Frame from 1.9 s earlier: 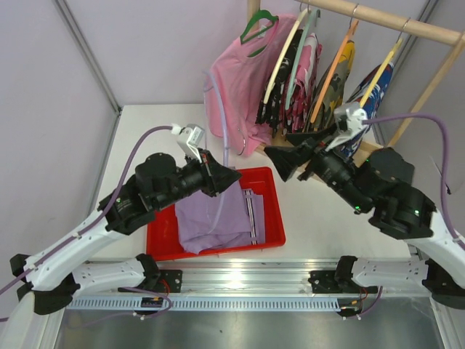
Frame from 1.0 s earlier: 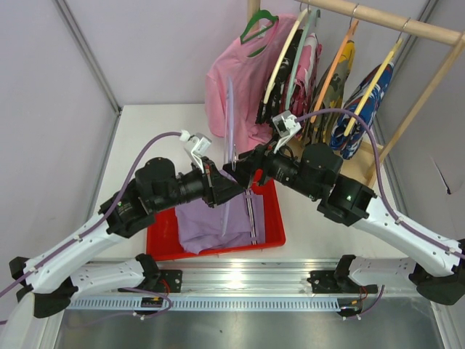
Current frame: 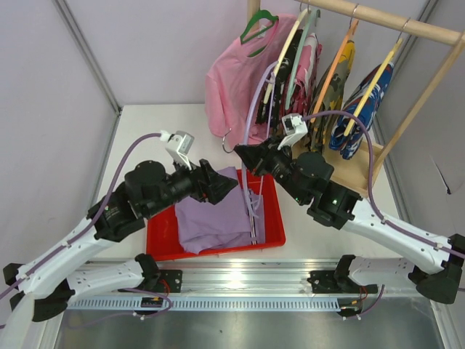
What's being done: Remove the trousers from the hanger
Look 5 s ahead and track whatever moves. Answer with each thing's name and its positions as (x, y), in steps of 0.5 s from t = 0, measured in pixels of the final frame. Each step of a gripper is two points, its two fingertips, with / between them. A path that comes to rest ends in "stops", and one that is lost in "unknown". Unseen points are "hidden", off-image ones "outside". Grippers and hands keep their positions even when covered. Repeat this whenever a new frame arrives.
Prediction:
lilac hanger: (256, 138) (247, 119) (241, 108) (246, 97) (245, 95) (244, 96) (245, 94) (246, 93) (239, 83) (242, 64) (248, 55)
robot's left gripper: (218, 174)/(236, 181) (203, 175)/(223, 180) (202, 155)/(223, 163) (216, 150)/(231, 158) (218, 147)/(230, 155) (226, 146)/(236, 154) (229, 145)/(236, 150) (230, 144)/(232, 145) (223, 135)/(226, 136) (223, 114)/(225, 115) (227, 94)/(230, 95)
robot's right gripper: (237, 147)/(237, 147) (224, 129)/(224, 129) (223, 109)/(224, 109) (226, 98)/(226, 98) (225, 97)/(225, 97) (224, 97)/(224, 97) (226, 95)/(227, 95) (227, 93)/(227, 93) (209, 92)/(228, 100) (257, 95)/(283, 98) (309, 130)/(338, 131)

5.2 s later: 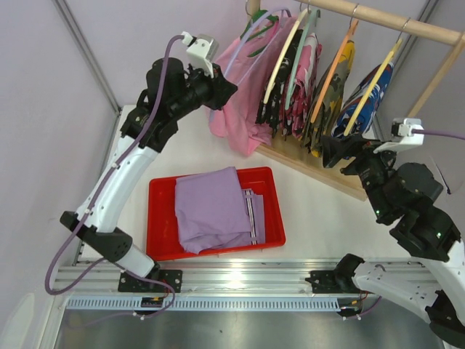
lilac hanger: (250, 52) (255, 45) (265, 37) (267, 31) (272, 35) (268, 37) (266, 37) (266, 32) (270, 35) (272, 38) (264, 40)
robot's left gripper: (234, 85)/(236, 86) (239, 72)/(241, 73) (251, 65)/(254, 66) (262, 59)/(264, 59) (266, 62)/(268, 63) (258, 69)/(260, 70) (253, 64)/(255, 65) (259, 63)/(262, 64) (261, 63)/(263, 64) (250, 59)/(269, 65) (236, 55)/(258, 63)
robot's right gripper: (323, 135)/(353, 136) (350, 141)/(382, 148) (378, 149)/(409, 162) (380, 152)/(410, 167) (379, 154)/(412, 167) (377, 154)/(409, 167) (377, 156)/(408, 170) (380, 158)/(410, 173) stops

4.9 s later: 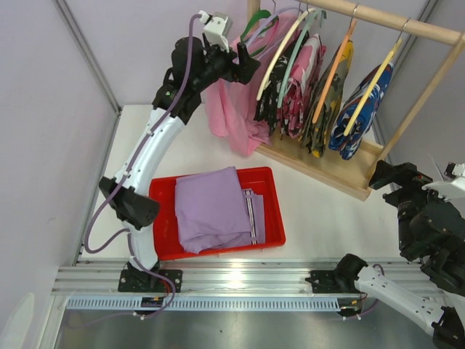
robot's left gripper: (238, 55)/(260, 63) (237, 62)/(259, 75) (264, 111)/(284, 127) (251, 146)/(268, 162) (232, 164)/(250, 180) (227, 169)/(245, 184) (229, 170)/(247, 184) (229, 168)/(248, 182) (236, 151)/(256, 166) (253, 122)/(275, 135) (264, 77)/(285, 84)
robot's right gripper: (380, 160)/(410, 175) (382, 158)/(411, 173) (371, 134)/(404, 149) (380, 88)/(418, 107) (374, 80)/(410, 96) (358, 92)/(388, 102) (360, 89)/(383, 96) (360, 91)/(381, 97) (366, 93)/(392, 101) (365, 102)/(393, 110) (364, 116)/(392, 122)

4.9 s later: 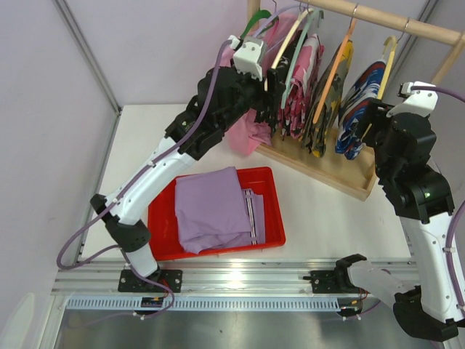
cream hanger: (283, 52) (283, 52) (283, 52) (283, 52) (284, 51) (283, 50) (283, 49) (282, 50) (280, 50) (278, 48) (273, 45)
black and white patterned trousers: (278, 87) (278, 87) (278, 87) (278, 87) (278, 85) (278, 84) (276, 83) (276, 83) (275, 84) (274, 82) (273, 77)
robot's left gripper: (265, 79)/(285, 86) (265, 68)/(280, 73) (273, 71)/(285, 77) (275, 66)/(285, 71) (275, 65)/(285, 70) (277, 66)/(282, 68) (276, 65)/(279, 66) (277, 64)/(280, 65) (275, 64)/(277, 65) (273, 61)/(276, 62) (272, 56)/(275, 57)
robot's right gripper: (365, 115)/(392, 122) (360, 119)/(387, 124) (358, 119)/(385, 124) (357, 119)/(384, 124) stops

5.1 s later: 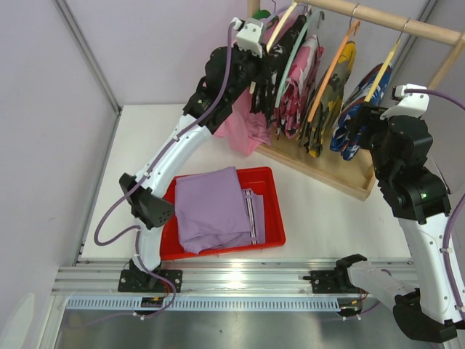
cream hanger: (272, 44) (263, 46) (253, 73) (244, 98) (245, 116) (250, 123) (257, 127) (263, 129) (263, 121) (261, 130) (264, 145)
black and white patterned trousers: (273, 75) (267, 80) (256, 112) (248, 137) (244, 147) (249, 149) (259, 151) (274, 166) (272, 150) (270, 147) (273, 154)
robot's left gripper: (271, 54)/(273, 55) (258, 63)/(261, 64) (235, 96)/(238, 97) (216, 129)/(218, 131) (219, 151)/(222, 153) (246, 159)/(249, 161) (244, 161)/(248, 162) (249, 164)/(253, 165) (250, 165)/(254, 166) (235, 165)/(265, 176) (184, 161)/(211, 160)
robot's right gripper: (354, 118)/(382, 123) (352, 119)/(380, 125) (347, 122)/(374, 126) (335, 121)/(362, 123) (309, 124)/(331, 121) (258, 135)/(276, 128) (266, 133)/(280, 127) (236, 138)/(249, 135) (232, 138)/(232, 138) (238, 158)/(239, 158) (242, 164)/(243, 164)

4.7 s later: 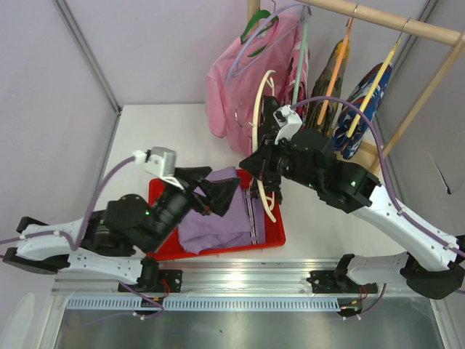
cream hanger: (260, 144) (269, 145) (284, 153) (250, 167) (218, 175) (198, 182) (186, 188) (179, 188) (176, 188) (174, 186) (181, 175)
black and white patterned trousers: (268, 153) (278, 154) (290, 161) (275, 180) (260, 188) (247, 192) (235, 196) (226, 198) (223, 198) (219, 198) (218, 188)
folded purple trousers: (217, 212) (217, 212) (217, 212) (217, 212) (217, 212) (217, 212) (209, 213) (200, 214) (197, 215) (194, 215) (191, 213)
robot's left gripper: (210, 167)/(237, 176) (193, 156)/(222, 154) (179, 147)/(207, 141) (172, 158)/(199, 151) (151, 173)/(175, 161) (140, 190)/(162, 175) (135, 196)/(157, 180) (136, 200)/(157, 183) (137, 200)/(156, 182) (141, 197)/(160, 180) (143, 197)/(162, 180)
robot's right gripper: (241, 163)/(242, 162) (249, 167)/(251, 166) (265, 171)/(266, 171) (241, 187)/(242, 187) (202, 192)/(203, 191) (185, 196)/(186, 196) (169, 204)/(170, 204) (163, 202)/(164, 202) (161, 202)/(162, 202) (158, 200)/(159, 200) (162, 196)/(163, 196)

